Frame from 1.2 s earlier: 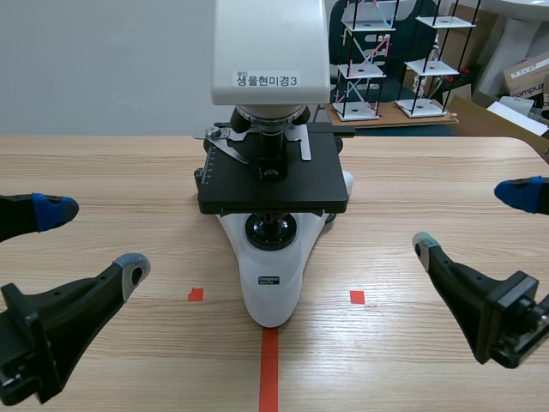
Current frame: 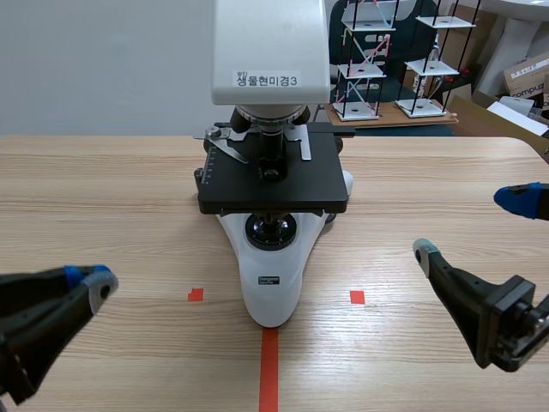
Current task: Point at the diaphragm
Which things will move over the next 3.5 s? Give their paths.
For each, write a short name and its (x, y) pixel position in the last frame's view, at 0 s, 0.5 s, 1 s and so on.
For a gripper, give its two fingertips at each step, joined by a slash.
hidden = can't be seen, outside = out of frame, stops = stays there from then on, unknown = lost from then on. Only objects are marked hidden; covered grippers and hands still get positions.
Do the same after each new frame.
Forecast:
robot's left gripper: (105, 278)/(105, 278) (121, 304)/(121, 304) (132, 311)/(132, 311) (184, 276)/(184, 276) (219, 265)/(219, 265) stops

